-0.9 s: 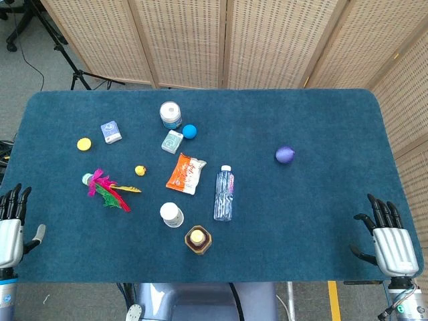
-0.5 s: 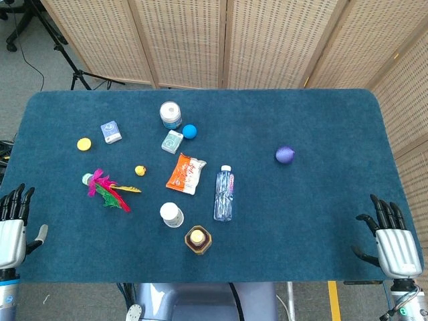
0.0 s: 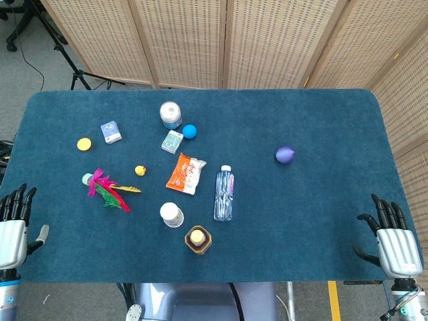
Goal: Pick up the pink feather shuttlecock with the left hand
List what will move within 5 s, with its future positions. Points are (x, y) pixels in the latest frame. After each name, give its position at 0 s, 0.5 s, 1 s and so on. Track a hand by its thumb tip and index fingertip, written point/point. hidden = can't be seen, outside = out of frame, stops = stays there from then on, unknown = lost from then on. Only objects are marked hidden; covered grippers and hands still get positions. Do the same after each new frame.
left robot hand: (46, 226)/(35, 189) (47, 225)/(36, 187) (53, 217)/(48, 182) (70, 208)/(73, 183) (88, 207)/(93, 188) (98, 207)/(103, 191) (101, 208)/(107, 193) (100, 204)/(105, 192) (98, 200)/(106, 189) (101, 200)/(109, 191) (102, 194)/(108, 184)
right robot hand: (354, 247)/(358, 217) (353, 246)/(357, 217) (354, 245)/(358, 217) (355, 244)/(361, 216) (356, 244)/(362, 214) stops

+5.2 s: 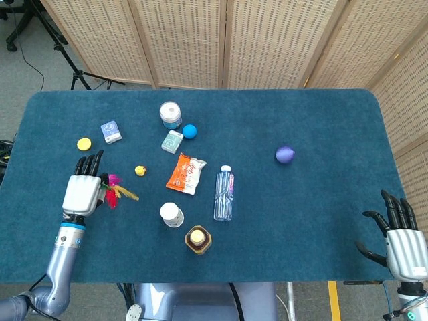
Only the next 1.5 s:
pink feather shuttlecock: (110, 189) (104, 179) (97, 185) (94, 185)
left robot hand: (102, 190)/(106, 179) (94, 189)/(96, 173) (86, 194)/(89, 181) (86, 194)/(84, 167)

